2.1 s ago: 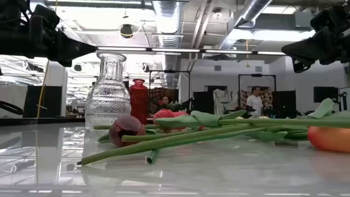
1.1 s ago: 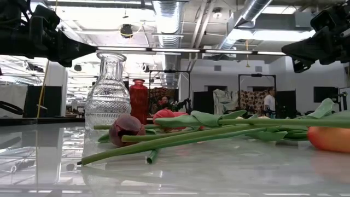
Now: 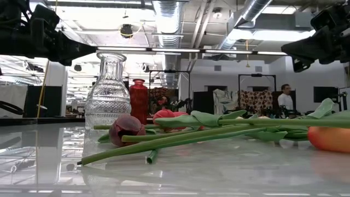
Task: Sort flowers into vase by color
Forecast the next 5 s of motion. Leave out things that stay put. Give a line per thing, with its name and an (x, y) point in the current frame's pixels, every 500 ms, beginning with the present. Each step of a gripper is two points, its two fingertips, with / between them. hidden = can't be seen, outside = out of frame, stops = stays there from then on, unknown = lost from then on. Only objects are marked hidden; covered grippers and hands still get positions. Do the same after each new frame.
robot's right gripper: (282, 49)/(281, 50) (276, 50)/(274, 53) (273, 32)/(270, 45) (260, 35)/(261, 45) (240, 61)/(246, 67) (222, 83)/(229, 87) (209, 105)/(215, 108) (211, 124)/(218, 125) (215, 126)/(217, 127) (216, 127)/(216, 127) (203, 115)/(203, 115)

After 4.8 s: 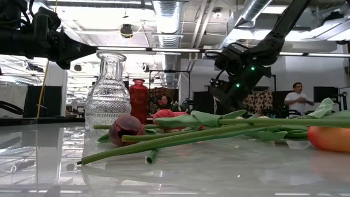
red tulip: hidden hidden (154, 54) (151, 21) (150, 15) (151, 15) (151, 15) (151, 16) (142, 21) (115, 23) (100, 24)
robot's left gripper: (95, 52)/(95, 52) (95, 51)/(95, 51) (94, 36)/(94, 33) (96, 25)/(96, 18) (120, 13)/(122, 8) (141, 8)/(145, 3) (150, 9)/(152, 6) (151, 7)/(151, 7) (143, 14)/(143, 14) (116, 21)/(116, 21) (103, 30)/(103, 30)
robot's right gripper: (212, 124)/(212, 124) (191, 100)/(191, 100) (170, 62)/(170, 62) (155, 24)/(155, 24) (154, 18)/(154, 18) (154, 17)/(154, 17) (154, 17)/(154, 17) (153, 16)/(154, 18) (161, 25)/(165, 30) (170, 41)/(173, 45) (172, 46)/(175, 50)

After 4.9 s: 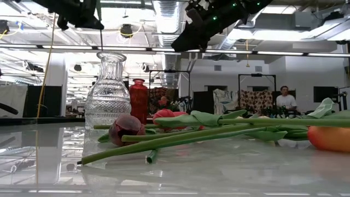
red tulip: (100, 23) (99, 30) (99, 38) (98, 47) (91, 55) stops
robot's left gripper: (103, 28)/(103, 28) (100, 35)/(100, 35) (103, 46)/(103, 46) (101, 52)/(103, 52) (92, 54)/(97, 54) (80, 52)/(85, 53) (88, 48)/(89, 45) (95, 43)/(93, 37) (110, 44)/(108, 36) (120, 50)/(117, 43) (123, 55)/(120, 48)
robot's right gripper: (172, 46)/(175, 50) (172, 46)/(175, 50) (172, 46)/(175, 50) (172, 46)/(175, 50) (175, 50)/(178, 54) (175, 51)/(178, 55) (179, 55)/(181, 59) (184, 57)/(185, 62) (216, 71)/(215, 77) (233, 74)/(228, 79) (236, 69)/(225, 75)

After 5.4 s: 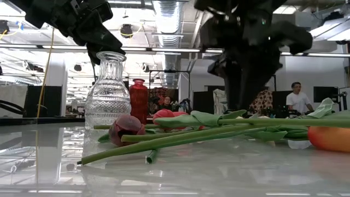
peach-yellow tulip: (211, 129) (209, 128) (208, 126) (213, 113) (221, 91) (216, 70) (202, 50) (191, 44) (168, 39) (139, 31) (140, 31)
pink tulip: (232, 121) (229, 121) (226, 121) (227, 117) (233, 111) (221, 108) (197, 107) (178, 126) stops
dark purple tulip: (141, 130) (137, 130) (132, 129) (136, 126) (146, 121) (155, 122) (163, 126) stops
robot's left gripper: (123, 54)/(121, 47) (123, 54)/(120, 47) (123, 54)/(120, 47) (123, 54)/(120, 47) (123, 54)/(121, 47) (130, 43)/(127, 35) (137, 27)/(135, 18) (143, 8)/outside (143, 11)/(143, 3) (150, 30)/(151, 23) (154, 30)/(155, 22)
robot's right gripper: (245, 109)/(233, 110) (254, 127)/(242, 126) (253, 128)/(247, 128) (251, 123)/(250, 123) (254, 90)/(252, 90) (230, 67)/(228, 66) (214, 41)/(213, 40) (204, 33)/(203, 32) (187, 27)/(186, 26) (163, 25)/(162, 24) (162, 26)/(161, 25)

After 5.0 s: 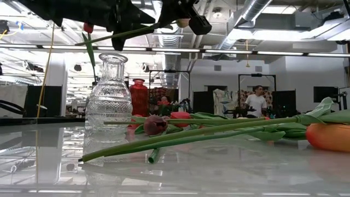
peach-yellow tulip: (140, 31) (140, 33) (137, 36) (139, 28) (143, 16) (148, 13) (153, 12) (155, 19) (157, 28) (158, 38) (157, 44)
robot's left gripper: (154, 30)/(155, 22) (153, 31)/(154, 27) (153, 30)/(153, 29) (153, 31)/(153, 31) (153, 12)/(153, 12) outside (157, 2)/(157, 2) (163, 19)/(163, 19) (164, 28)/(164, 28) (165, 33)/(165, 33) (161, 39)/(162, 39)
robot's right gripper: (162, 26)/(161, 25) (162, 26)/(161, 25) (162, 27)/(160, 24) (164, 30)/(157, 17) (172, 11)/(170, 0) (210, 14)/(210, 13) (211, 50)/(214, 48) (202, 64)/(205, 62) (199, 70)/(203, 68) stops

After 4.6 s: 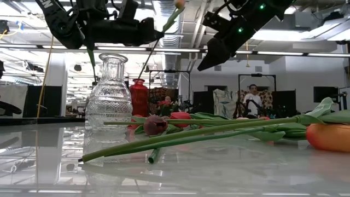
peach-yellow tulip: (159, 39) (156, 45) (153, 54) (151, 56) stops
coral-red tulip: (218, 121) (218, 121) (218, 121) (218, 121) (218, 121) (218, 121) (218, 121) (218, 121) (218, 121) (220, 110) (222, 81)
robot's left gripper: (163, 35)/(163, 35) (160, 40)/(161, 40) (154, 43)/(158, 44) (148, 43)/(153, 44) (143, 36)/(150, 38) (158, 40)/(162, 38) (159, 45)/(163, 42) (158, 48)/(163, 46) stops
robot's right gripper: (199, 69)/(202, 67) (199, 69)/(202, 67) (199, 69)/(202, 67) (199, 69)/(202, 67) (198, 69)/(202, 66) (202, 70)/(204, 68) (219, 82)/(220, 84) (200, 105)/(200, 105) (204, 125)/(204, 124) (204, 124)/(204, 124) (204, 100)/(204, 100)

